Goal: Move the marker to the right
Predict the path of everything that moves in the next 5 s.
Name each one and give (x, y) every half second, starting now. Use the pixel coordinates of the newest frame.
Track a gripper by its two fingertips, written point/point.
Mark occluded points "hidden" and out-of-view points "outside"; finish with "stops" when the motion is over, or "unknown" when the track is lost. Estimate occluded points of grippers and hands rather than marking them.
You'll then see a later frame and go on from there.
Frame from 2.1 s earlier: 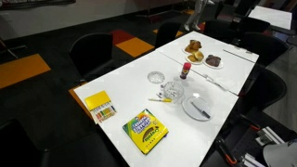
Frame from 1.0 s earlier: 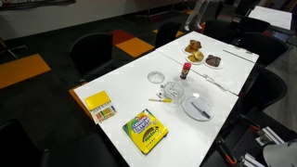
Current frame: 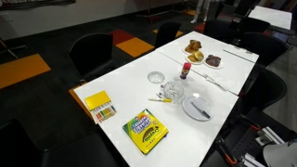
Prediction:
gripper: (240, 20)/(232, 28) (240, 20)/(232, 28) (236, 22)/(227, 30) (218, 28)/(207, 36) (207, 38)/(199, 47) (196, 48)/(195, 60) (185, 54)/(185, 67) (180, 56)/(180, 69) (178, 56)/(179, 68) (164, 67)/(168, 78) (155, 82)/(160, 93)

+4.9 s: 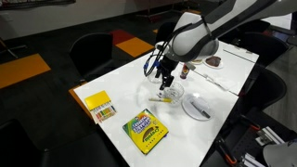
yellow-capped marker: (160, 100) (160, 100) (160, 100) (160, 100) (161, 101) (161, 102) (155, 91) (165, 87) (182, 87) (199, 88) (220, 90)
gripper: (157, 78)/(161, 89) (153, 89)/(157, 100) (152, 94)/(153, 105) (156, 96)/(156, 107) (160, 99)/(160, 106) (162, 101)/(162, 103) (157, 92)/(157, 94) (155, 76)/(155, 78) (175, 76)/(175, 78) (199, 88)/(198, 90) (221, 88)/(220, 90)

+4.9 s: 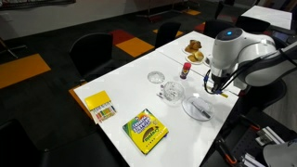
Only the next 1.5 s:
yellow-capped marker: (217, 92) (228, 83) (227, 77) (215, 79)
gripper: (216, 91)/(215, 93) (231, 80)/(230, 83) (228, 76)/(227, 78) (216, 76)/(216, 78)

